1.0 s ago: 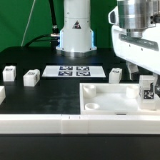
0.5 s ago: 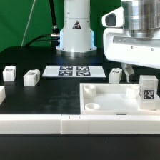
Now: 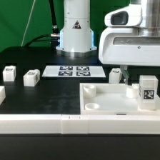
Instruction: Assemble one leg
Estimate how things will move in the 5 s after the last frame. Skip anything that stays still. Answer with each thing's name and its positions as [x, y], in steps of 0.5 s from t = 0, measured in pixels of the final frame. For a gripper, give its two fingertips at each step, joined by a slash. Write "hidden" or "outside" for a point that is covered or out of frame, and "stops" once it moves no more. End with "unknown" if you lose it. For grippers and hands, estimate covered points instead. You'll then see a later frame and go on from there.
gripper: [132, 85]/outside [134, 87]/[159, 87] [139, 87]/[154, 87] [140, 87]/[154, 89] [143, 86]/[153, 90] [148, 86]/[149, 91] [145, 84]/[151, 93] [139, 85]/outside [134, 86]/outside [136, 88]/outside [141, 88]/[156, 88]

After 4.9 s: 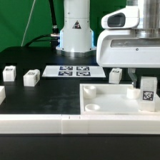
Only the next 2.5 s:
gripper: [141, 88]/[156, 88] [141, 87]/[156, 89] [142, 87]/[152, 90] [148, 86]/[150, 91] [147, 86]/[147, 90] [147, 86]/[147, 91]

